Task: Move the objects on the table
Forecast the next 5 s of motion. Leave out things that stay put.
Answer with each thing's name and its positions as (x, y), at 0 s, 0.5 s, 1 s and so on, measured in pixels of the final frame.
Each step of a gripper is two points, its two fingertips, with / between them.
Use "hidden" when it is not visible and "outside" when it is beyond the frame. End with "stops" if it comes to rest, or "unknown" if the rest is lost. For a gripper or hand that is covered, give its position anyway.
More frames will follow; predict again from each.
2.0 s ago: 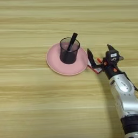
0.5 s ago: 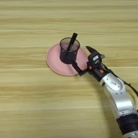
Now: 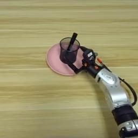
black mesh pen holder: (70, 51) (70, 51) (69, 51) (69, 51) (69, 51) (68, 51) (69, 50) (76, 43) (94, 41) (115, 44) (122, 53)
black marker: (71, 46) (71, 46) (70, 46) (70, 46) (69, 46) (69, 46) (70, 45) (78, 39) (98, 38) (121, 42) (126, 50)
robot gripper: (64, 57)/(80, 47) (63, 57)/(78, 46) (62, 56)/(76, 46) (61, 56)/(74, 46) (60, 56)/(73, 45) (60, 56)/(72, 45) (61, 55)/(73, 44) (68, 48)/(82, 38) (85, 46)/(101, 37) (105, 47)/(124, 42) (112, 54)/(130, 50)

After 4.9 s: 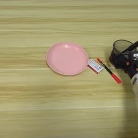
black mesh pen holder: (122, 53) (124, 53) (123, 54) (123, 54) (122, 54) (118, 53) stops
black marker: (126, 50) (126, 49) (126, 50) (126, 50) (127, 50) (123, 50) stops
robot gripper: (112, 54)/(130, 50) (113, 54)/(132, 50) (113, 59)/(132, 56) (114, 63)/(133, 61) (111, 64)/(130, 62) (102, 67)/(121, 62) (94, 69)/(112, 62) (84, 62)/(100, 52) (73, 55)/(89, 44) (62, 51)/(76, 39) (56, 54)/(69, 44)

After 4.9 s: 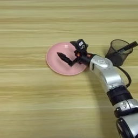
pink plate: (67, 59) (67, 59) (68, 58) (67, 65) (68, 70) (69, 71) stops
robot gripper: (57, 52)/(70, 42) (53, 60)/(65, 50) (55, 63)/(67, 52) (54, 71)/(65, 59) (56, 77)/(67, 64) (56, 76)/(67, 63) (61, 64)/(74, 52) (74, 60)/(89, 50) (85, 62)/(102, 56) (96, 65)/(115, 62) (105, 71)/(125, 69)

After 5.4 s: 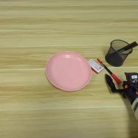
red and black pen: (109, 71) (109, 71) (109, 71) (108, 71) (106, 69) (103, 65) (90, 64) (79, 64) (75, 67) (71, 70) (73, 68)
robot gripper: (106, 74)/(125, 73) (105, 74)/(121, 72) (106, 74)/(116, 72) (106, 74)/(112, 72) (106, 72)/(109, 71) (103, 68)/(106, 67) (90, 67)/(93, 66) (79, 67)/(82, 65) (76, 69)/(79, 67) (75, 69)/(81, 66) (77, 68)/(88, 62)

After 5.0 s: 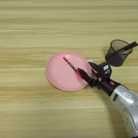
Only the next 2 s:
red and black pen: (73, 68) (72, 69) (71, 70) stops
robot gripper: (77, 68)/(88, 62) (86, 65)/(102, 60) (93, 64)/(113, 60) (97, 69)/(115, 65) (95, 73)/(112, 68)

